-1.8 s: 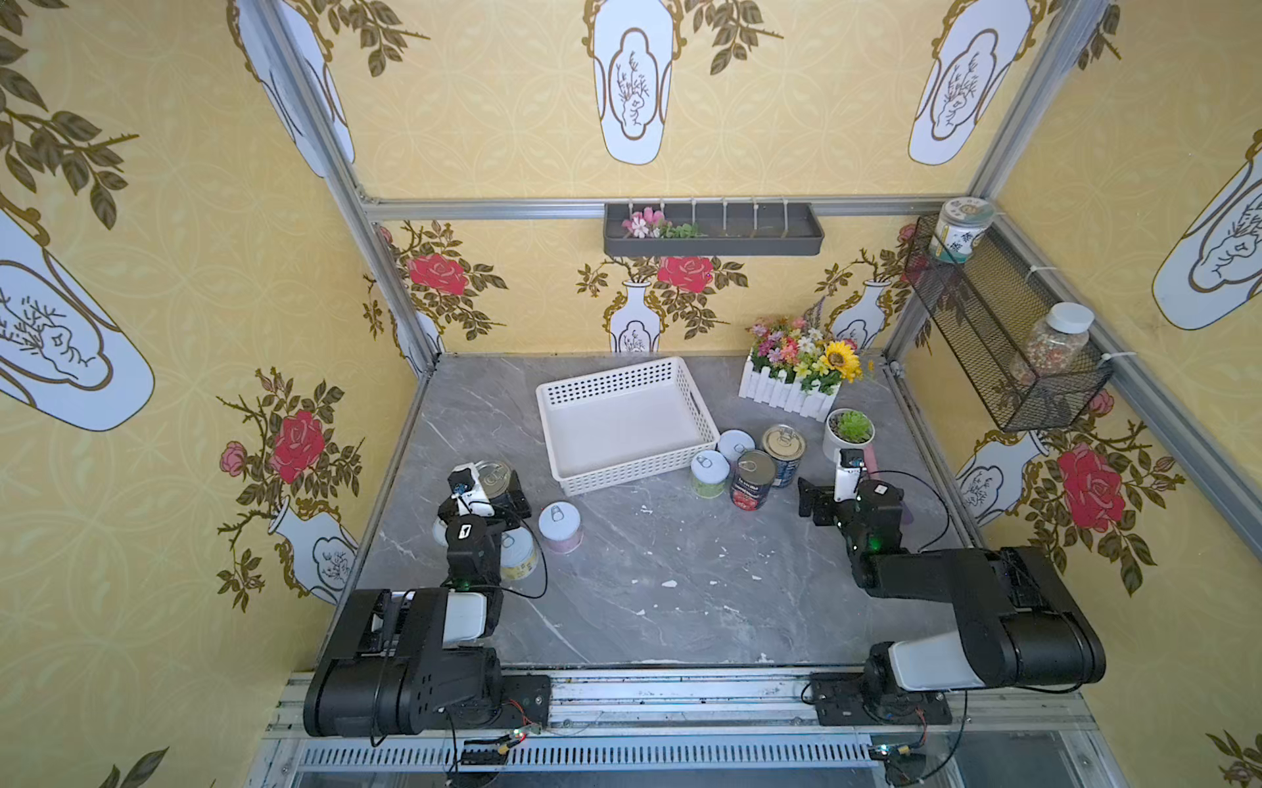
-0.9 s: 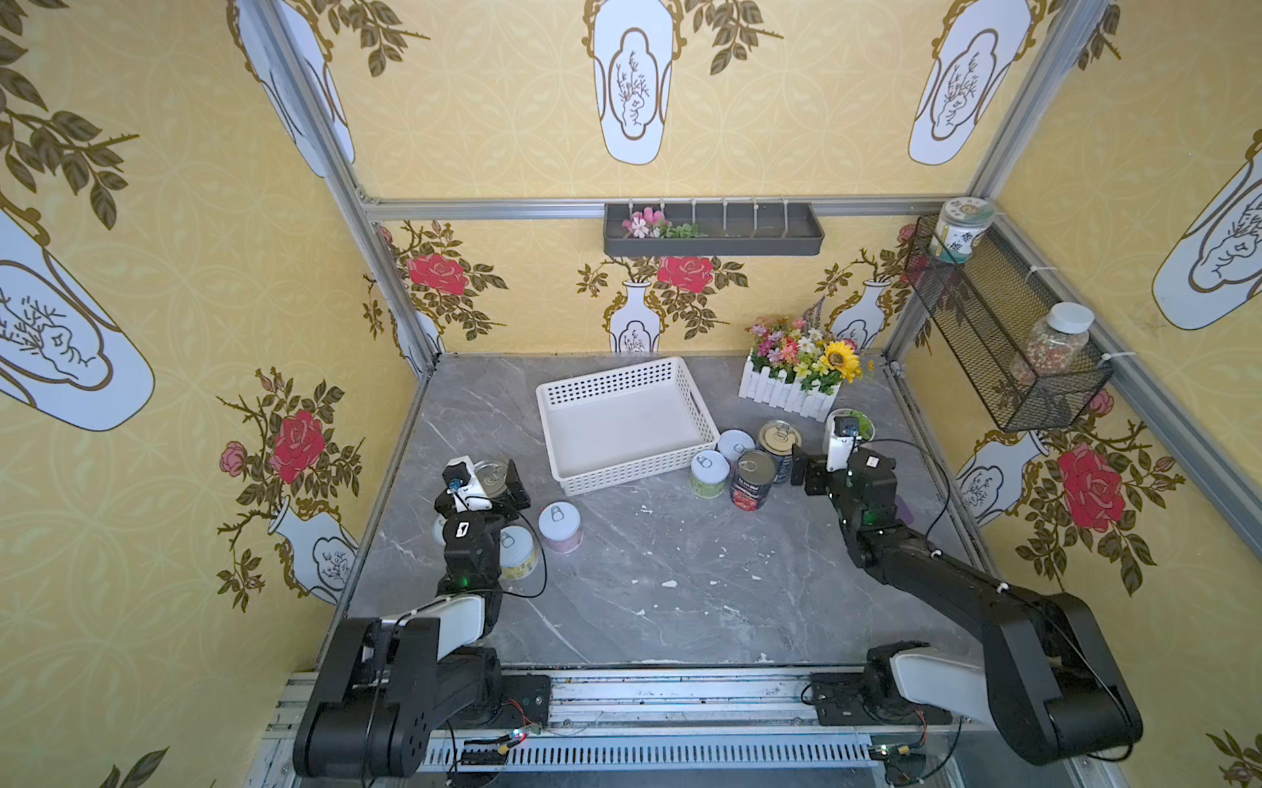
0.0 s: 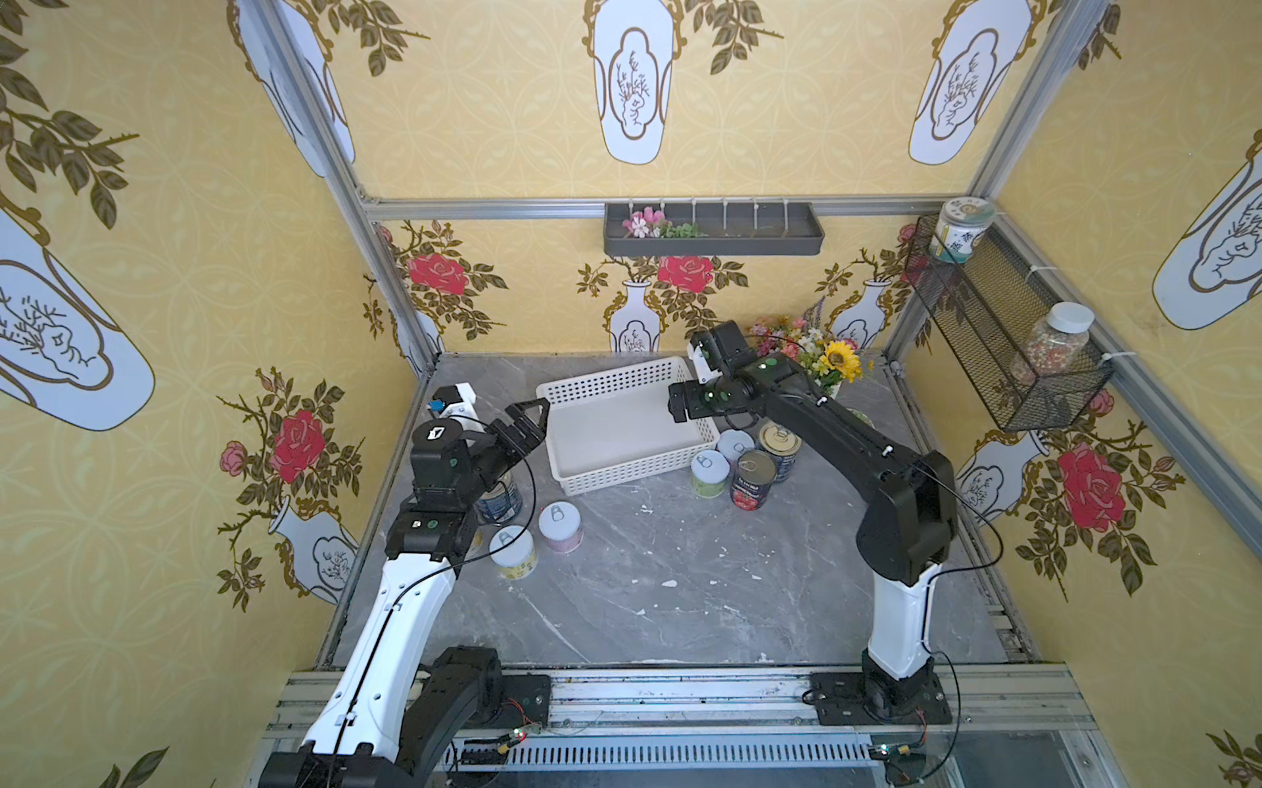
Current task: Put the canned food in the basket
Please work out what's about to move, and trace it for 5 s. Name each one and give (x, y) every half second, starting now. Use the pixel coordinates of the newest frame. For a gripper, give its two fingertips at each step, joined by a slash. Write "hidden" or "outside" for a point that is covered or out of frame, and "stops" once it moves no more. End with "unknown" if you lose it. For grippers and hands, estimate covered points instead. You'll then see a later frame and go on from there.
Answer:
white plastic basket: (627, 424) (627, 424) (619, 424) (621, 438) (621, 460) (621, 481) stops
small green can: (710, 473) (710, 473) (710, 473) (714, 492) (723, 515) (732, 532) hidden (732, 532) (733, 526) stops
small pink can: (560, 526) (560, 526) (560, 526) (560, 526) (561, 548) (562, 575) stops
robot's left gripper: (516, 428)/(546, 401) (524, 453)/(552, 424) (521, 456)/(550, 426) (517, 456)/(547, 425) (516, 456)/(545, 425) (516, 458)/(545, 427) stops
robot's right gripper: (670, 407)/(714, 401) (684, 407)/(721, 405) (693, 415)/(701, 415) (696, 429)/(703, 428) (706, 466)/(712, 465) (691, 484)/(729, 473) (718, 543)/(767, 523) (705, 537)/(751, 520) (713, 531)/(744, 520) (709, 527)/(749, 513) (726, 521)/(774, 510)

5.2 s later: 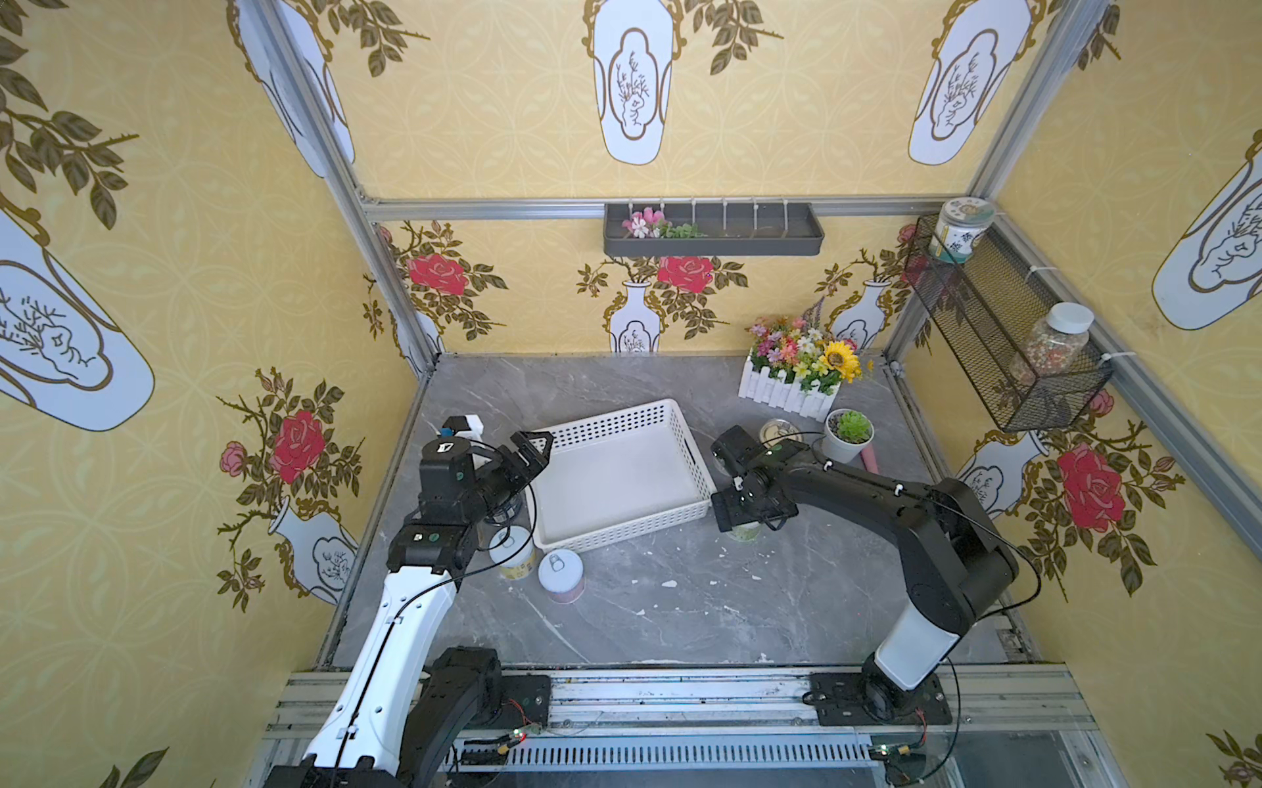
small green can: (743, 522) (743, 526) (712, 510) (649, 479) (656, 456) (653, 448) stops
robot's left gripper: (522, 466)/(551, 436) (522, 466)/(551, 436) (522, 466)/(552, 436) (519, 463)/(548, 433) (517, 461)/(546, 431) (519, 462)/(548, 432) (520, 463)/(549, 432) (520, 459)/(549, 429) (457, 473)/(486, 431) (441, 484)/(470, 440) (444, 482)/(473, 440)
robot's right gripper: (725, 521)/(772, 511) (724, 518)/(761, 510) (693, 503)/(732, 488) (607, 469)/(644, 452) (639, 452)/(672, 443) (635, 443)/(668, 434) (633, 434)/(674, 422) (612, 440)/(658, 422) (550, 593)/(591, 550) (546, 594)/(587, 558) (543, 588)/(574, 563)

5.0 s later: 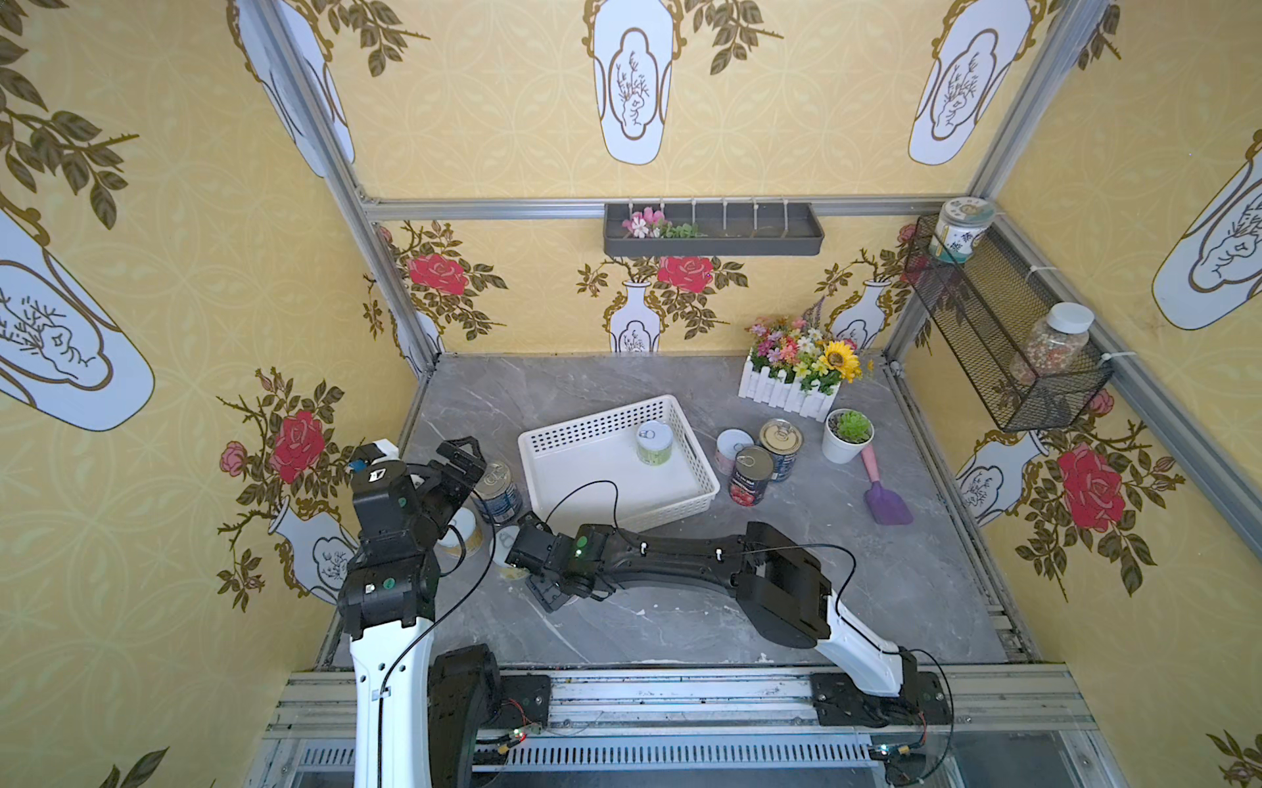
robot's right gripper: (543, 588)/(574, 563) (540, 597)/(573, 566) (582, 512)/(619, 491) (636, 462)/(670, 453) (647, 461)/(679, 452) (646, 456)/(685, 445) (631, 434)/(677, 421) (745, 399)/(800, 404) (741, 455)/(790, 463) (727, 461)/(776, 461) (734, 463)/(784, 463)

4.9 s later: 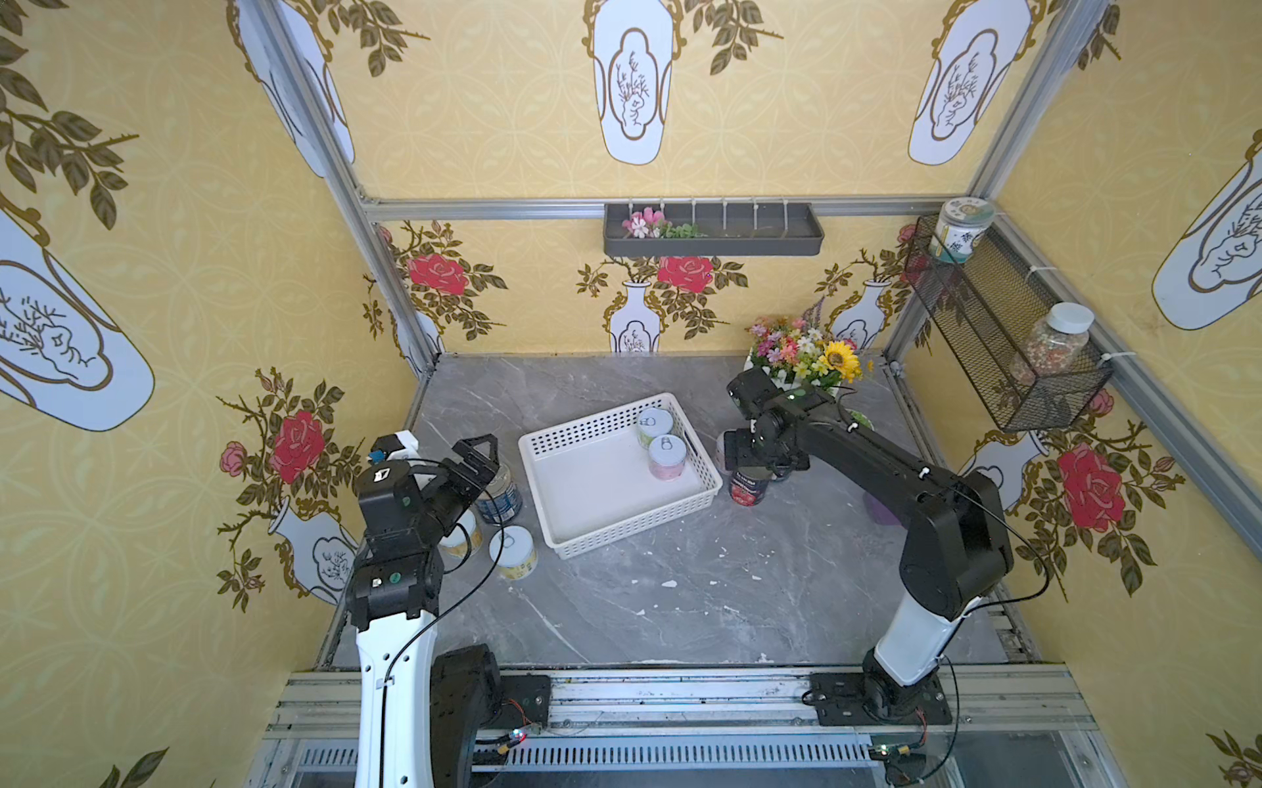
red and dark tomato can: (749, 475) (749, 475) (748, 469) (710, 467) (675, 472) (673, 477) (676, 479) (686, 484) stops
robot's left gripper: (465, 474)/(493, 437) (465, 474)/(493, 438) (465, 474)/(493, 438) (465, 474)/(493, 438) (465, 474)/(493, 438) (465, 474)/(493, 438) (465, 474)/(493, 438) (465, 477)/(492, 439) (473, 519)/(501, 472) (494, 563)/(524, 514) (502, 572)/(531, 525)
robot's right gripper: (734, 461)/(784, 461) (733, 468)/(779, 468) (735, 466)/(774, 467) (698, 452)/(740, 448) (658, 474)/(698, 464) (655, 457)/(695, 449) (661, 464)/(699, 457) (671, 487)/(708, 477) (666, 474)/(715, 462) (681, 473)/(732, 462) (679, 473)/(730, 462)

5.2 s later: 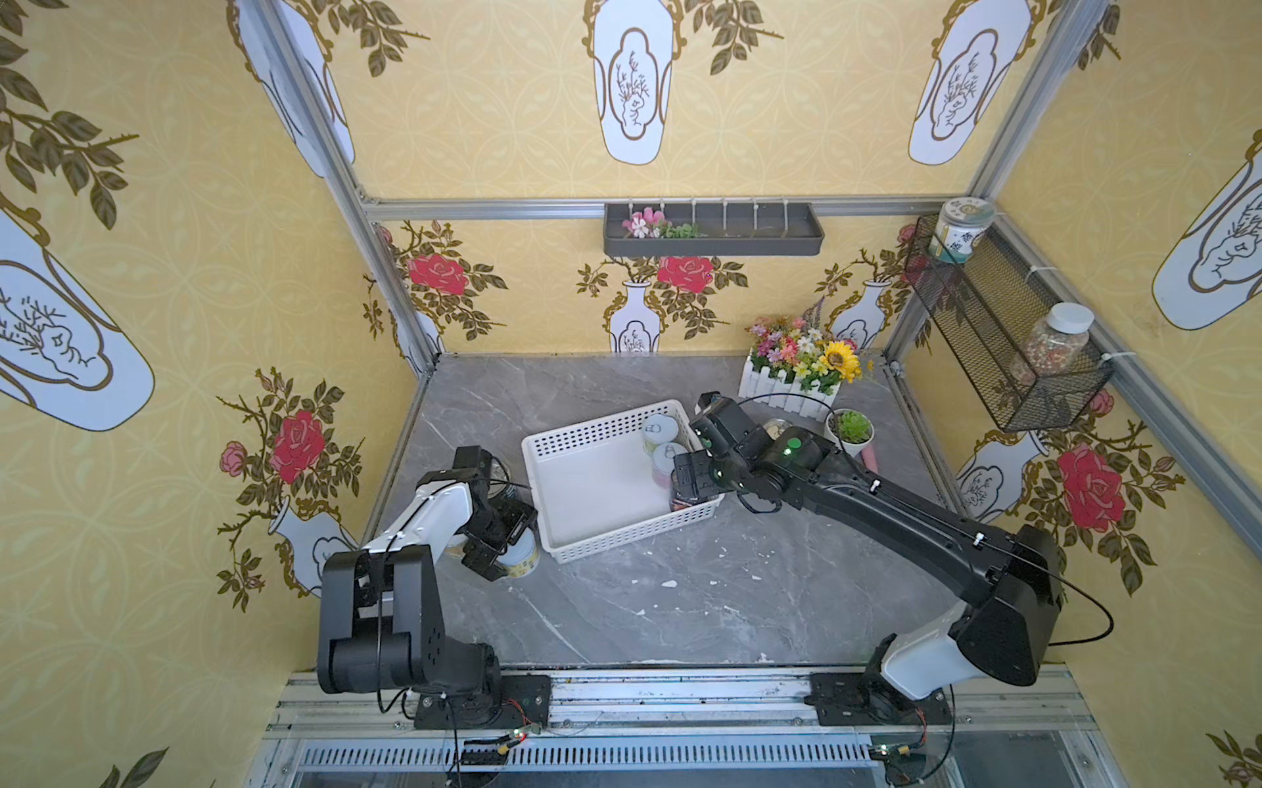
small yellow can: (517, 554) (514, 540) (527, 494) (576, 453) (639, 439) (621, 453) stops
robot's left gripper: (507, 572)/(534, 530) (511, 564)/(534, 530) (489, 508)/(513, 470) (595, 461)/(622, 432) (628, 451)/(652, 427) (611, 466)/(636, 442) (600, 462)/(623, 439) (602, 462)/(631, 432) (617, 438)/(654, 404) (529, 468)/(571, 425) (468, 504)/(517, 467)
robot's right gripper: (679, 473)/(729, 462) (677, 474)/(728, 463) (683, 471)/(734, 461) (701, 459)/(754, 452) (707, 457)/(760, 450) (702, 461)/(755, 454) (700, 463)/(752, 455) (698, 464)/(750, 457) (702, 462)/(754, 455) (760, 426)/(809, 438) (757, 420)/(803, 431)

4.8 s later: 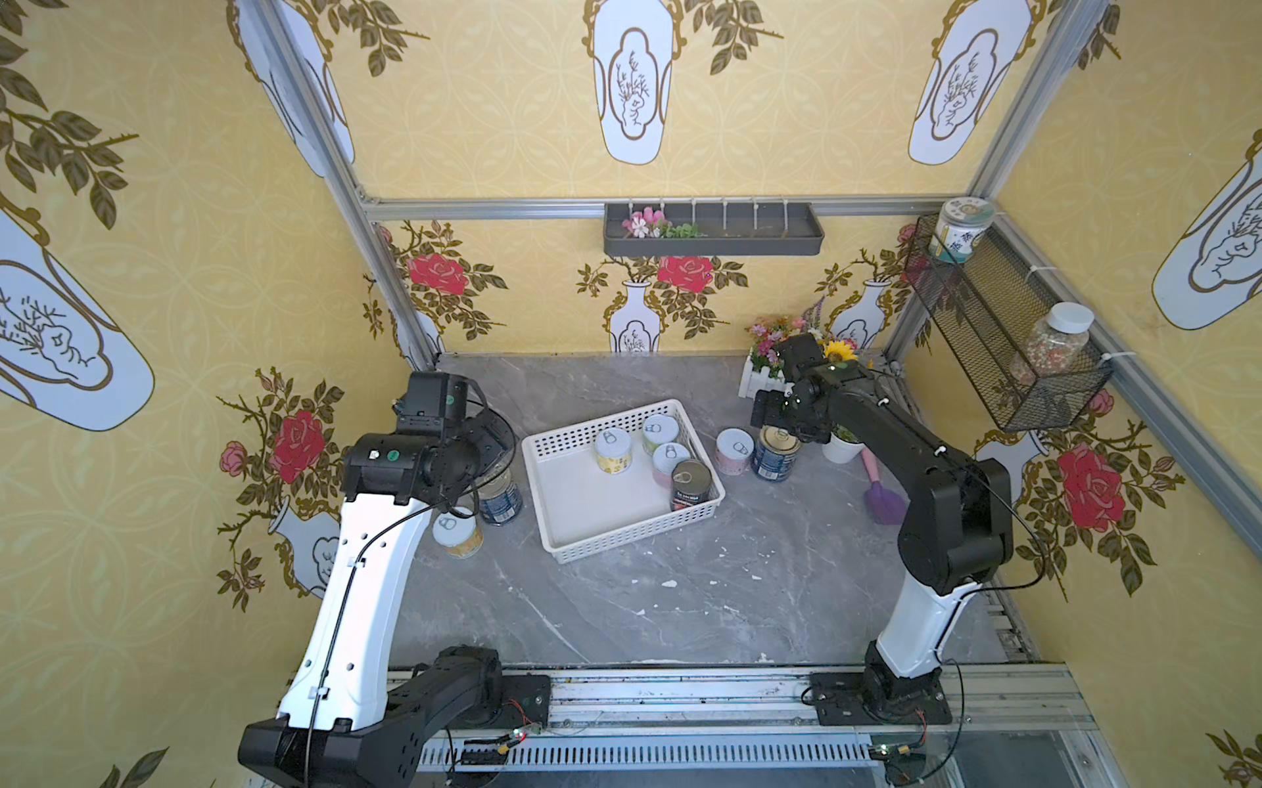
blue can with gold lid: (777, 453) (777, 453) (776, 453) (775, 450) (758, 427) (682, 453) (625, 481) (626, 495) (643, 500) stops
robot's left gripper: (460, 482)/(505, 437) (472, 508)/(521, 475) (473, 505)/(521, 474) (477, 505)/(525, 475) (481, 506)/(528, 476) (483, 506)/(530, 476) (482, 505)/(529, 475) (479, 504)/(526, 473) (479, 504)/(526, 472) (478, 503)/(525, 472) (467, 505)/(513, 473)
robot's right gripper: (758, 420)/(805, 432) (756, 425)/(801, 434) (753, 437)/(800, 446) (758, 443)/(800, 449) (742, 416)/(790, 416) (670, 450)/(721, 435) (606, 486)/(651, 466) (606, 500)/(648, 482) (626, 507)/(668, 488) (628, 509)/(671, 489) (632, 504)/(680, 483)

